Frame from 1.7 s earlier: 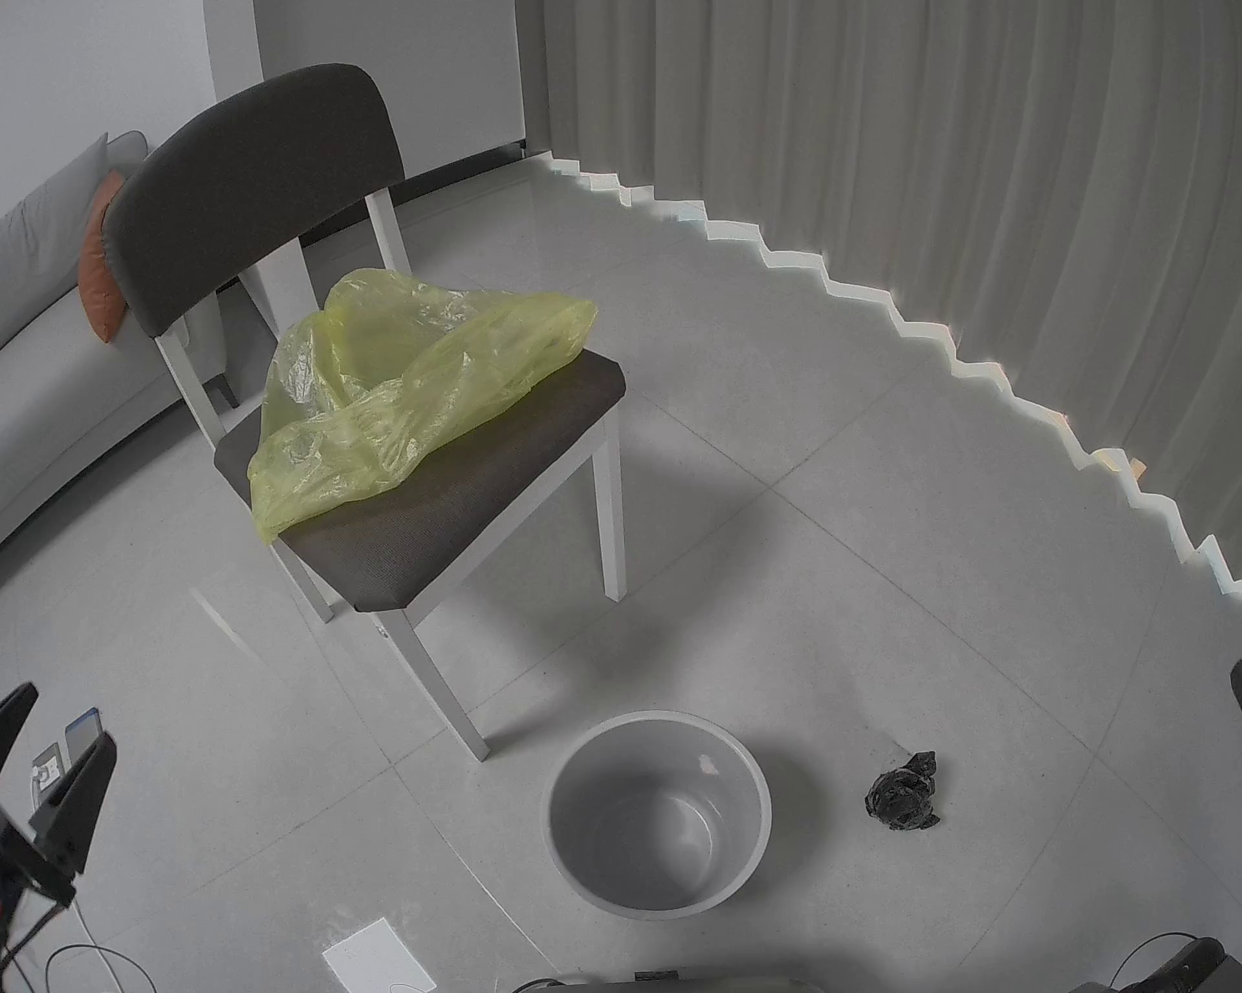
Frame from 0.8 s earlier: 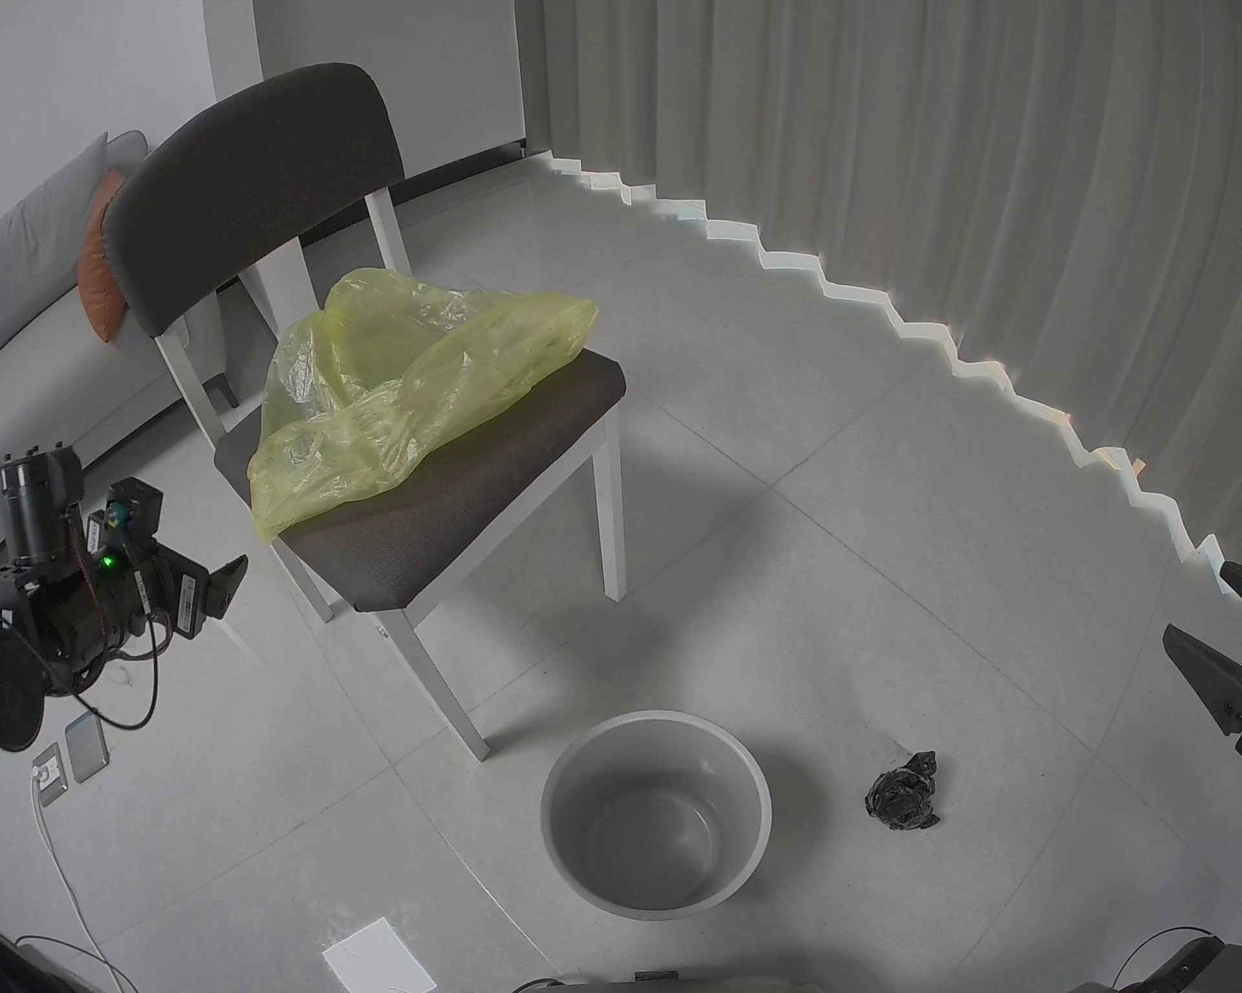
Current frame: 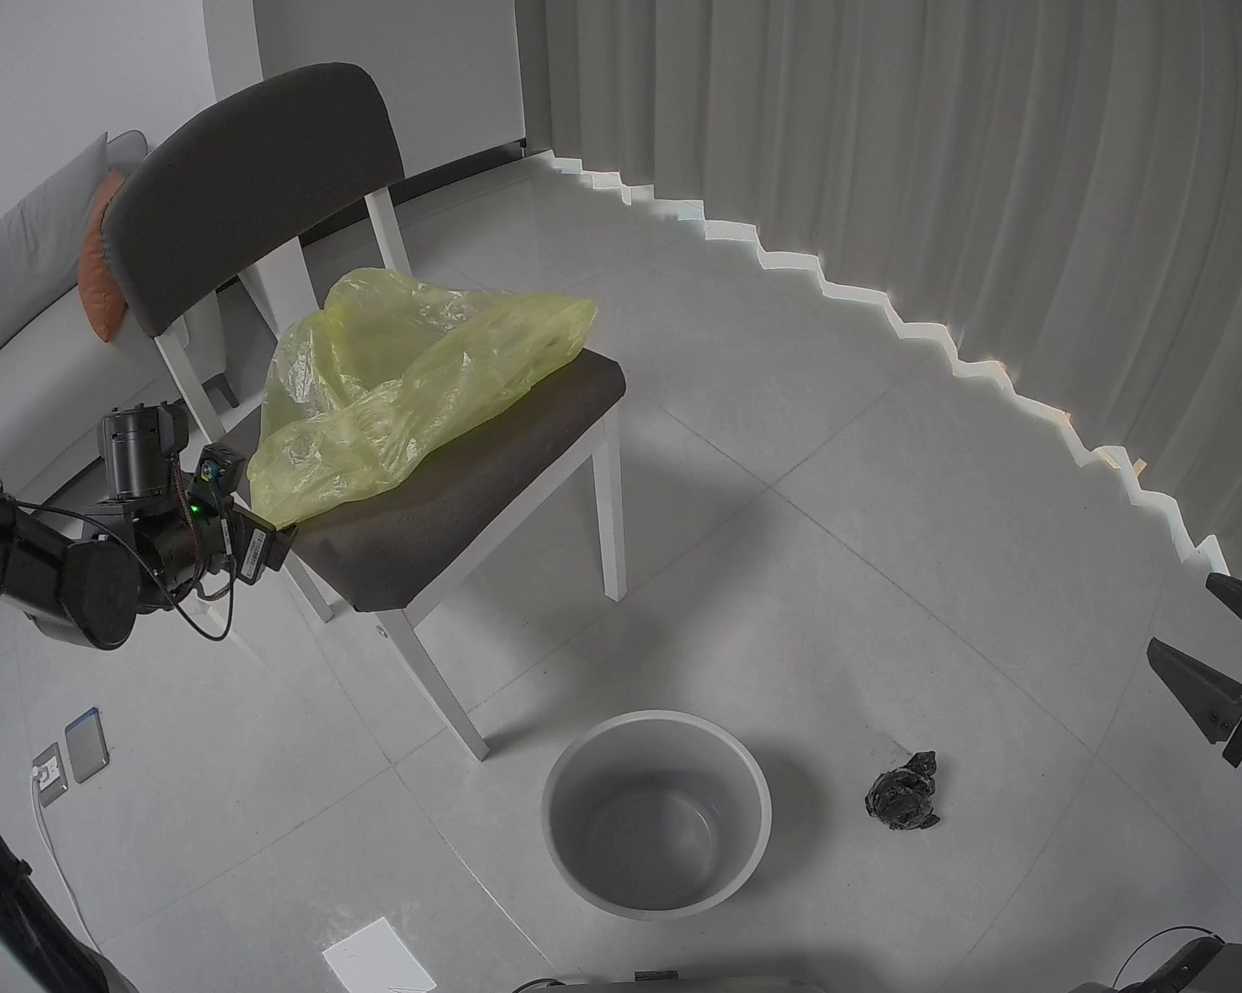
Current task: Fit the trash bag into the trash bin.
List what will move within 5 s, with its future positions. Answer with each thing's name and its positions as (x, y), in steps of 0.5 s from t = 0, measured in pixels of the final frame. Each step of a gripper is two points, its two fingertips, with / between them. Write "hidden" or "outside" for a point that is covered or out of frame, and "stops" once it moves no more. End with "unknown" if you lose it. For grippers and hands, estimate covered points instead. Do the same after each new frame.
yellow plastic trash bag: (398, 388) (397, 385) (396, 383) (427, 369) (436, 351) (447, 367) (503, 404) (577, 441) (651, 478) (644, 458) (618, 425)
robot's left gripper: (214, 486)/(293, 534) (226, 481)/(300, 523) (251, 485)/(255, 487) (269, 409)/(274, 411) (345, 335)/(350, 337) (408, 295)/(412, 300) (479, 234)/(483, 239) (499, 184)/(504, 189) (526, 164)/(531, 169) (520, 164)/(525, 170) (501, 157)/(506, 162)
robot's right gripper: (1155, 642)/(1210, 582) (1152, 643)/(1208, 584) (1152, 643)/(1207, 584) (1153, 644)/(1208, 583) (1154, 642)/(1205, 573) (1155, 589)/(1199, 525) (1059, 462)/(1115, 447) (927, 441)/(998, 444) (886, 461)/(959, 469) (887, 530)/(961, 527) (855, 566)/(931, 554)

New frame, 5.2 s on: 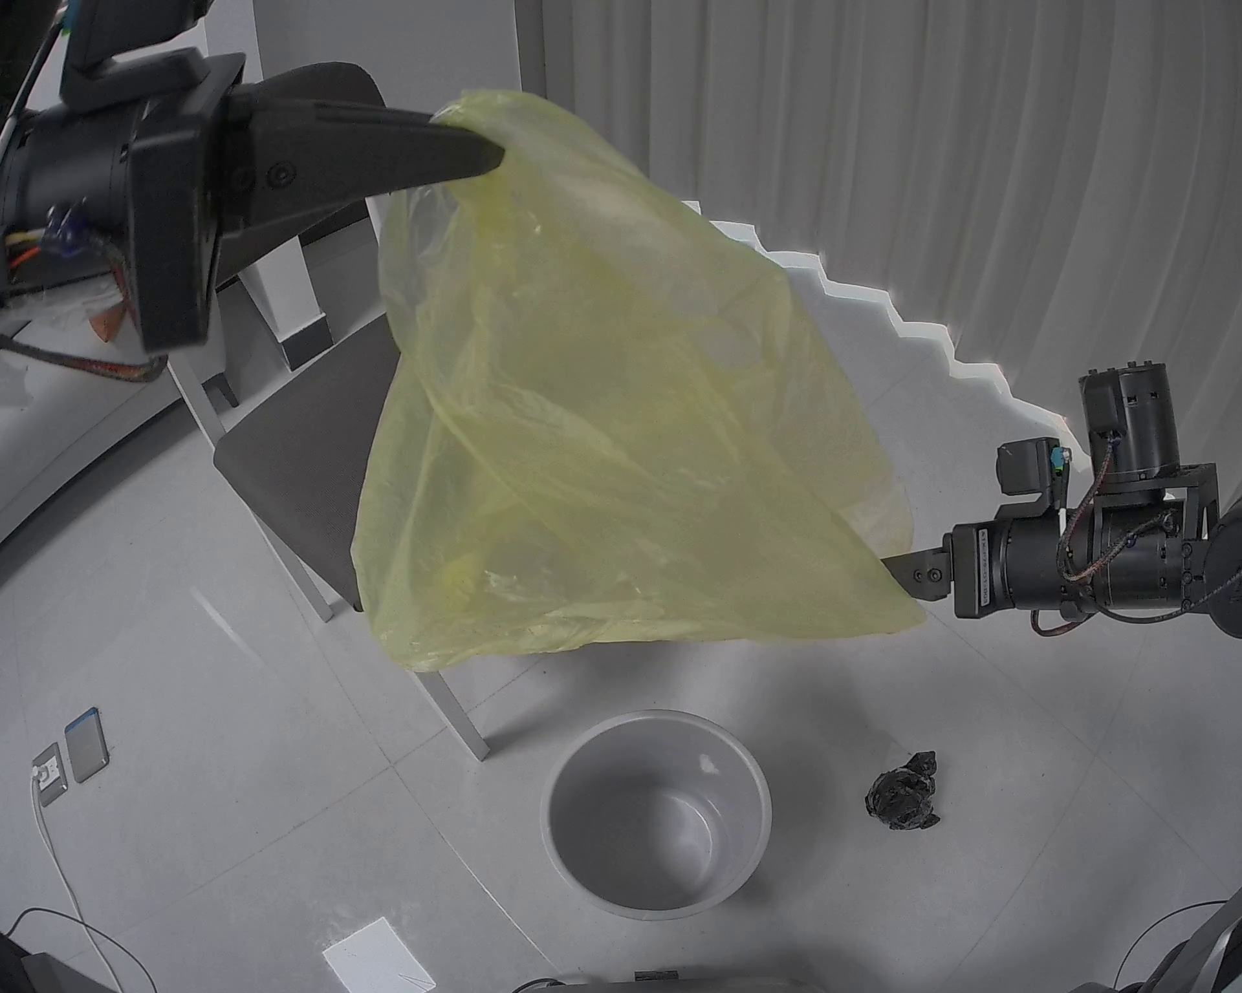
yellow plastic trash bag: (607, 411) (598, 419) (588, 427) (603, 461) (617, 495) (630, 564) (643, 633) (656, 702) (661, 685) (666, 667) (645, 681)
robot's left gripper: (497, 153)/(501, 158) (495, 143)/(500, 148) (496, 142)/(501, 147) (497, 146)/(502, 151) (441, 260)/(448, 262) (453, 544)/(460, 546) (444, 617)/(451, 619) (481, 655)/(487, 656) (509, 649)/(514, 650) (523, 600)/(528, 601) (555, 586)/(560, 587)
robot's right gripper: (855, 572)/(932, 560) (843, 565)/(920, 554) (812, 563)/(890, 560) (847, 573)/(850, 573) (884, 584)/(888, 584) (904, 645)/(907, 645) (874, 702)/(878, 701) (838, 711)/(842, 710) (837, 704)/(841, 703) (835, 681)/(838, 680) (836, 644)/(839, 643)

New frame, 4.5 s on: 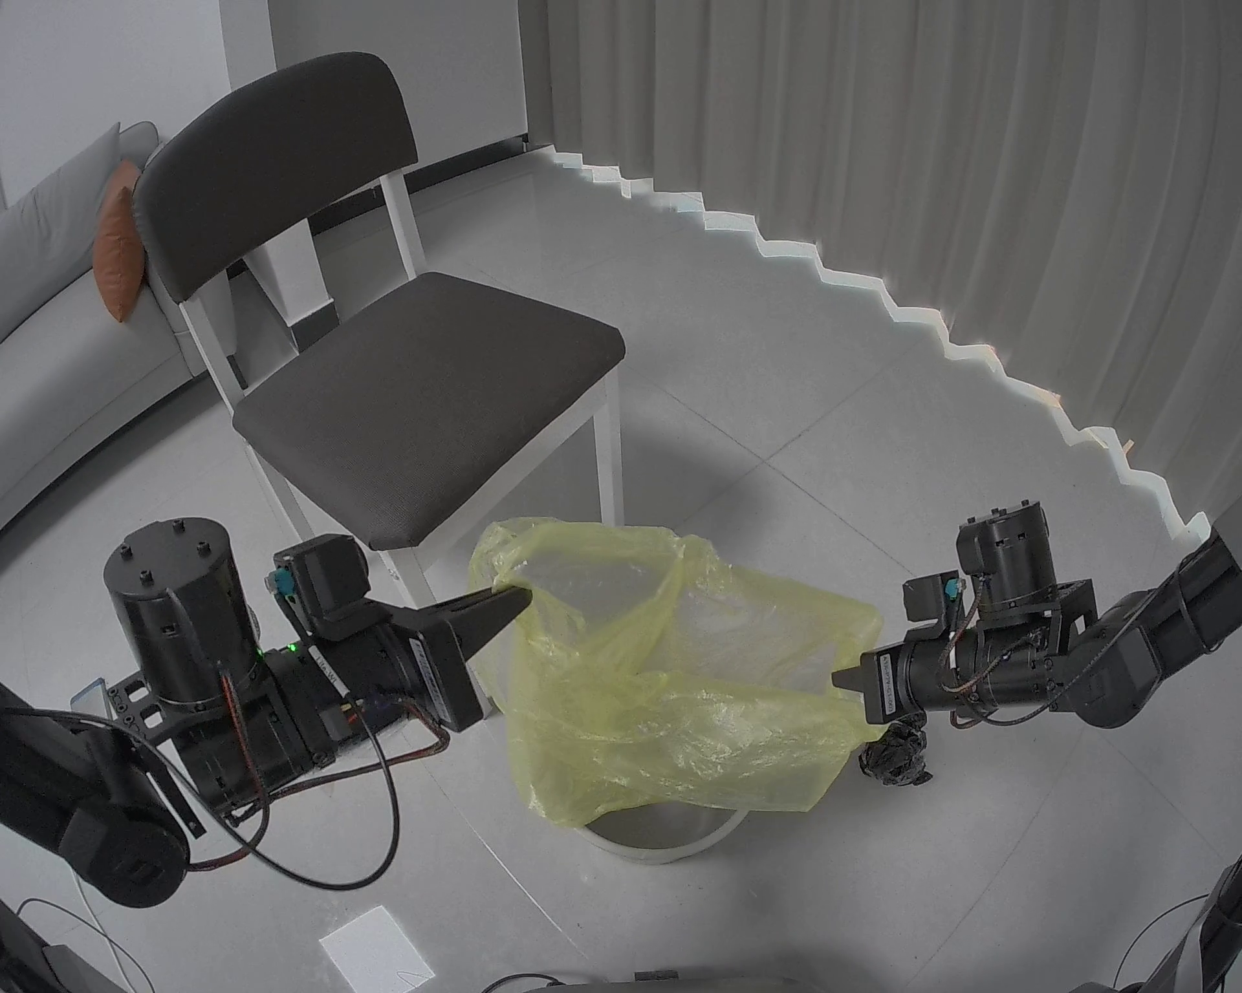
yellow plastic trash bag: (666, 667) (645, 681) (624, 696) (603, 710) (640, 720) (637, 735) (631, 750) (640, 761) (646, 770) (644, 756) (642, 751)
robot's left gripper: (523, 600)/(528, 601) (555, 586)/(560, 587) (523, 648)/(528, 649) (481, 691)/(485, 692) (530, 702)/(535, 703) (519, 746)/(523, 747) (506, 766)/(510, 767) (523, 795)/(527, 796) (513, 804)/(518, 805) (481, 792)/(550, 807) (463, 781)/(546, 797)
robot's right gripper: (835, 681)/(838, 680) (836, 644)/(839, 643) (791, 684)/(795, 683) (723, 718)/(727, 716) (784, 711)/(787, 711) (765, 731)/(769, 730) (778, 753)/(781, 752) (790, 774)/(793, 773) (783, 798)/(818, 783) (757, 720)/(832, 694) (718, 717)/(792, 692)

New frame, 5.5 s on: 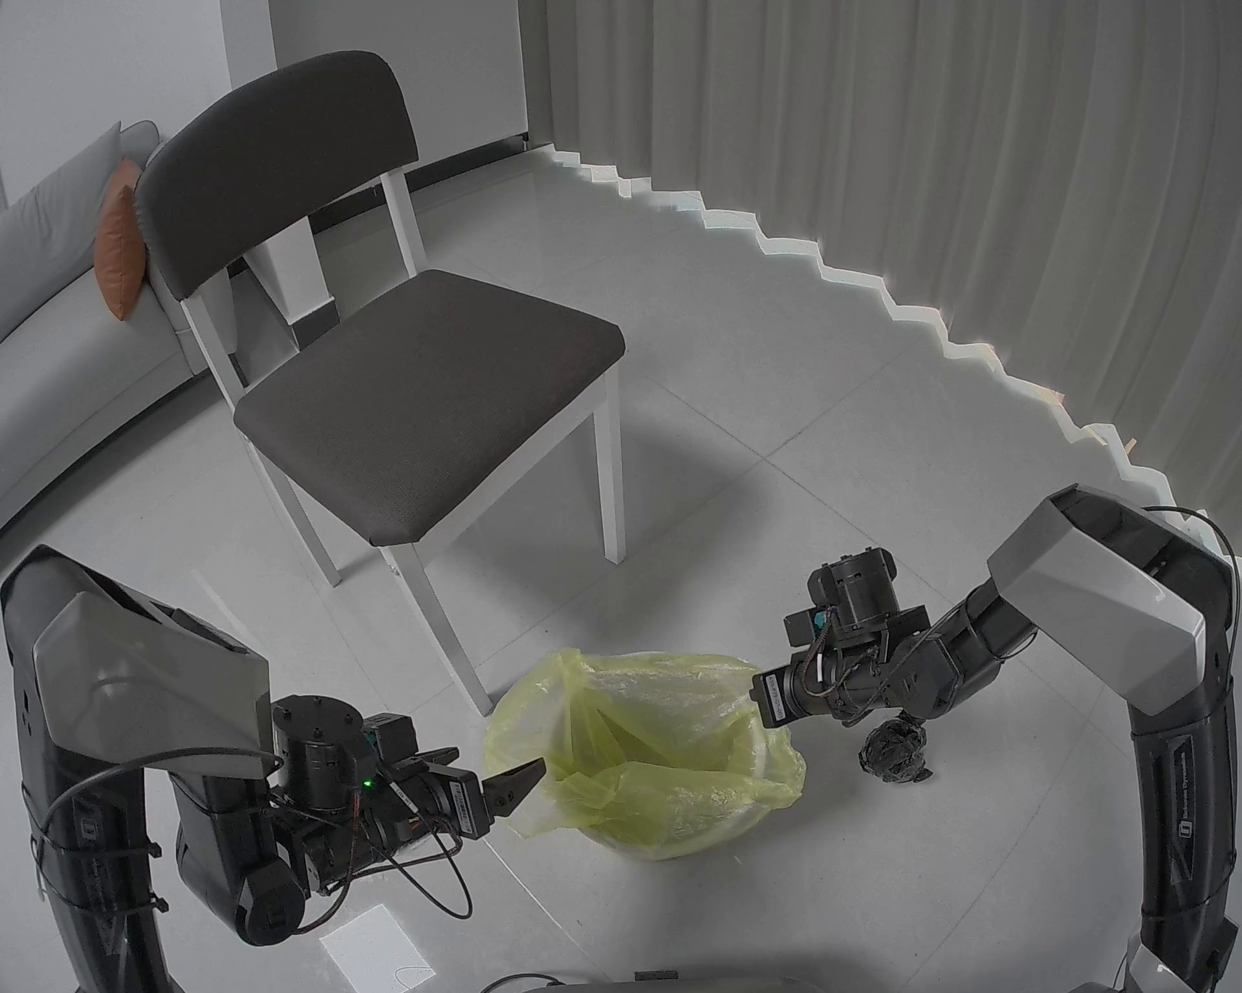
robot's left gripper: (460, 757)/(543, 772) (460, 752)/(543, 766) (463, 749)/(546, 763) (468, 735)/(548, 745) (467, 711)/(544, 723) (498, 717)/(512, 719) (509, 705)/(513, 706) (525, 666)/(529, 666) (513, 650)/(517, 650) (526, 713)/(530, 714) (519, 713)/(523, 713)
robot's right gripper: (754, 696)/(757, 695) (757, 640)/(760, 639) (766, 663)/(769, 662) (752, 690)/(755, 689) (732, 695)/(804, 672) (759, 689)/(832, 666) (760, 690)/(833, 668) (761, 702)/(832, 682) (764, 700)/(834, 680) (762, 714)/(831, 695) (774, 720)/(843, 701)

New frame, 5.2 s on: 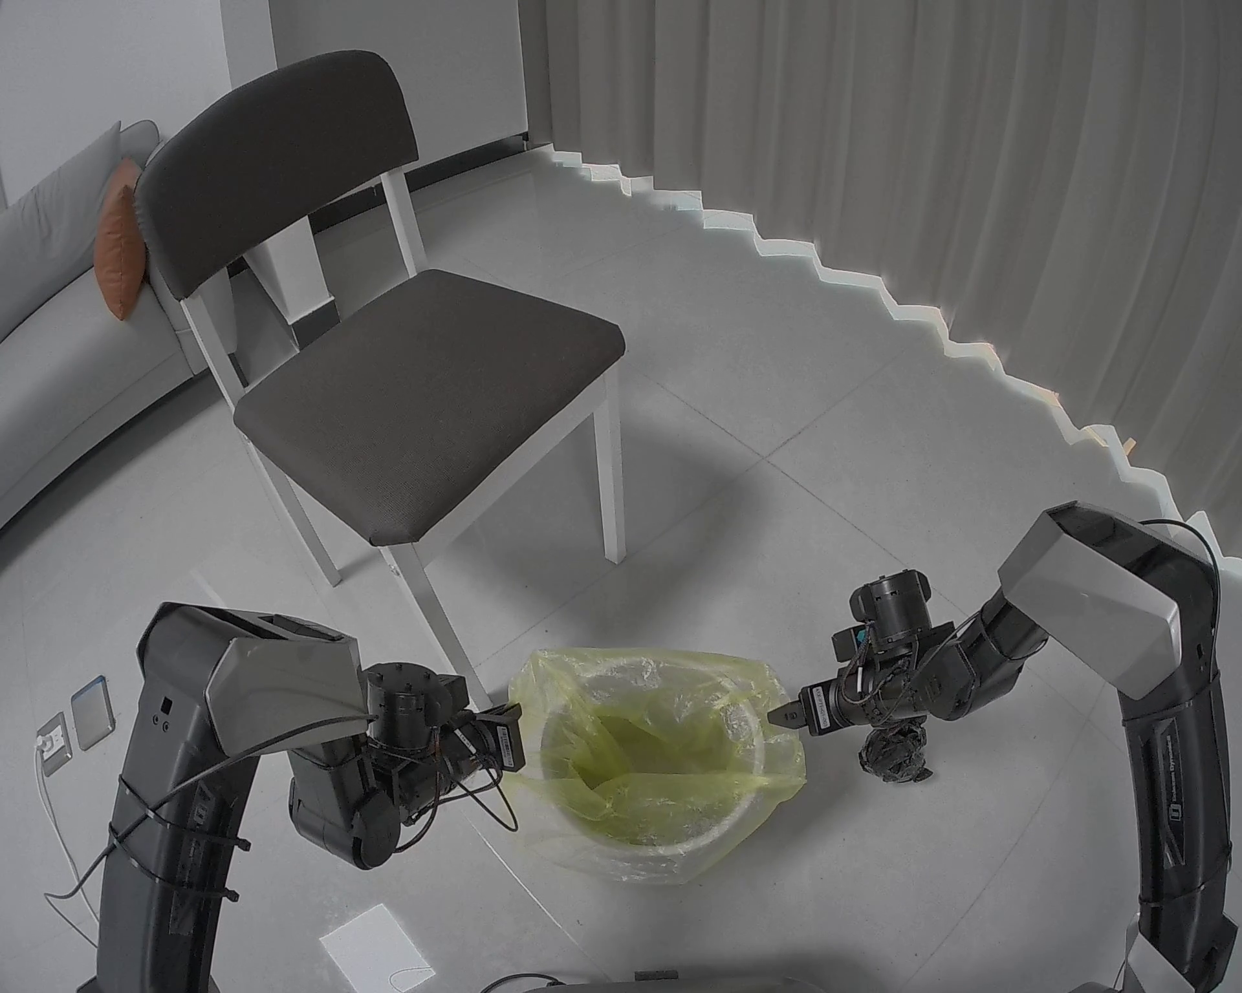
yellow plastic trash bag: (650, 760) (646, 754) (642, 749) (639, 720) (637, 718) (637, 718) (636, 721) stops
robot's left gripper: (517, 712)/(521, 712) (487, 704)/(550, 713) (466, 730)/(543, 744) (453, 704)/(533, 718) (440, 701)/(523, 719) (422, 687)/(507, 706) (424, 687)/(509, 706) (447, 714)/(532, 735) (478, 691)/(563, 715) (474, 695)/(556, 729) (443, 715)/(519, 752)
robot's right gripper: (774, 717)/(843, 698) (776, 720)/(845, 701) (778, 719)/(848, 699) (781, 707)/(853, 686) (697, 727)/(774, 693) (667, 756)/(741, 718) (700, 770)/(707, 765) (698, 831)/(701, 828) (674, 878)/(733, 824) (690, 837)/(762, 779) (732, 778)/(806, 729)

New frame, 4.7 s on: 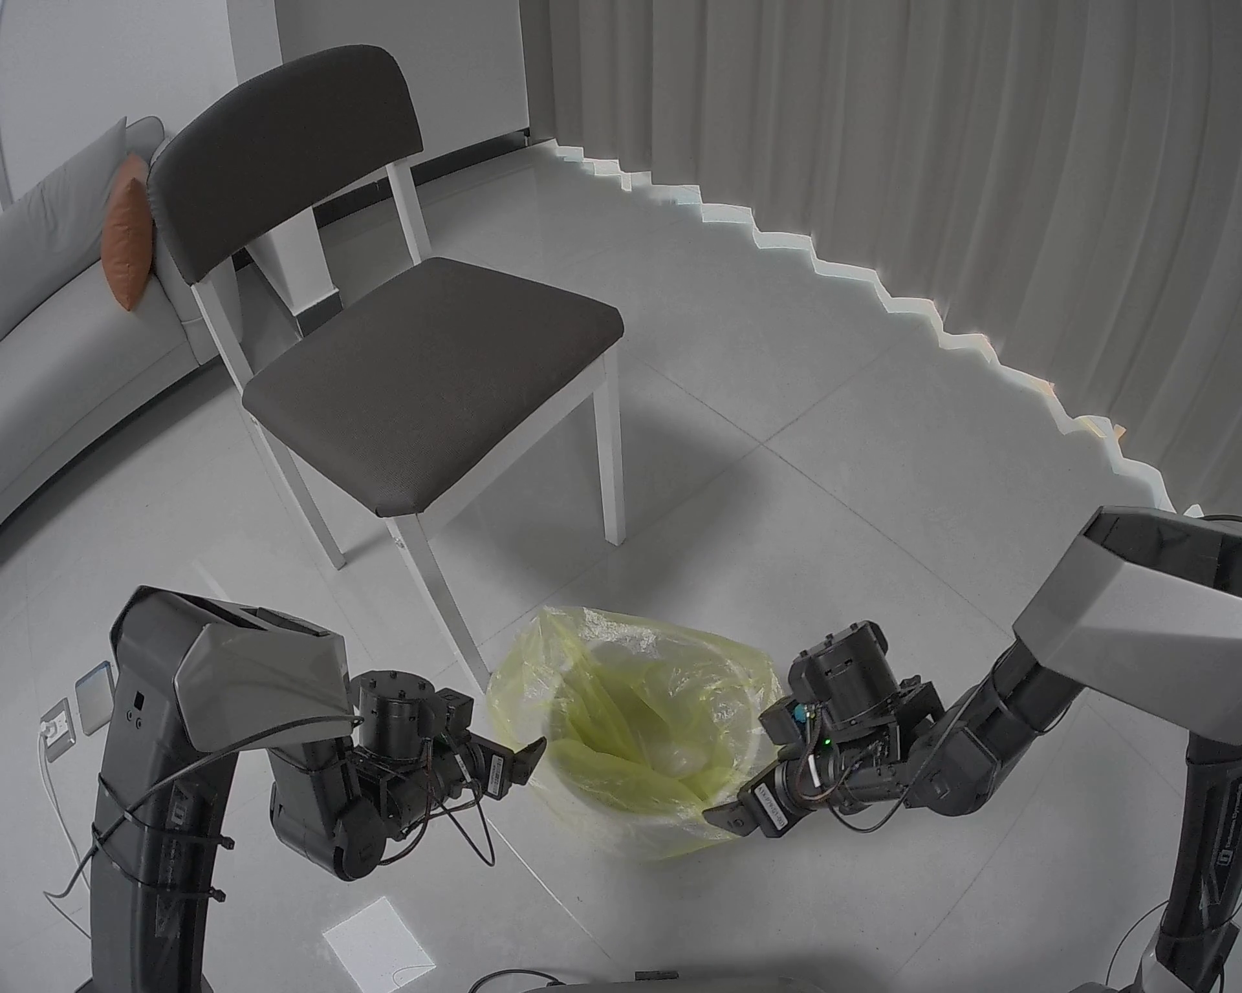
yellow plastic trash bag: (635, 729) (642, 729) (642, 729) (644, 728) (644, 729) (646, 743) (646, 740) (646, 736) (646, 730) (646, 715) (646, 706)
robot's left gripper: (464, 712)/(542, 746) (445, 722)/(518, 758) (452, 705)/(527, 740) (451, 610)/(529, 630) (488, 600)/(562, 617) (497, 626)/(567, 645) (473, 618)/(545, 633) (443, 594)/(521, 605) (443, 574)/(523, 583) (447, 571)/(527, 579) (446, 588)/(525, 597)
robot's right gripper: (709, 813)/(782, 758) (742, 753)/(816, 709) (761, 697)/(832, 665) (766, 687)/(834, 660) (762, 694)/(828, 667) (764, 692)/(831, 665) (768, 695)/(835, 668) (810, 675)/(878, 651) (871, 654)/(936, 637) (860, 632)/(922, 618) (862, 687)/(921, 674)

